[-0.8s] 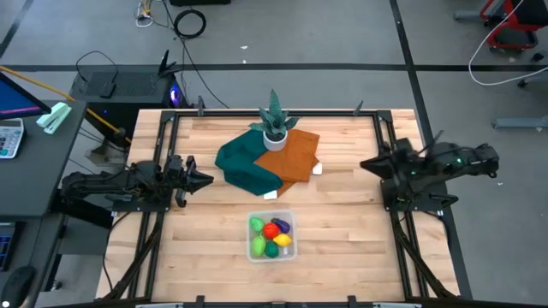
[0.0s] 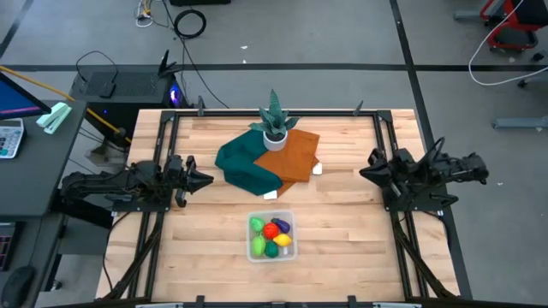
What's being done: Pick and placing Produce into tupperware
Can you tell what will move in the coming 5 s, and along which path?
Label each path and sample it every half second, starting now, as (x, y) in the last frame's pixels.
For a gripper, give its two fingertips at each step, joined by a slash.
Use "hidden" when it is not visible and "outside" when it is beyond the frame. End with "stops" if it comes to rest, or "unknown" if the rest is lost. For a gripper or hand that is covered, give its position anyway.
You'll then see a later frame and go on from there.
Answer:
robot's right gripper: (360, 174)/(360, 174) (356, 167)/(356, 167) (366, 162)/(366, 162) (361, 165)/(361, 165) (362, 165)/(362, 165) (343, 178)/(343, 178) stops

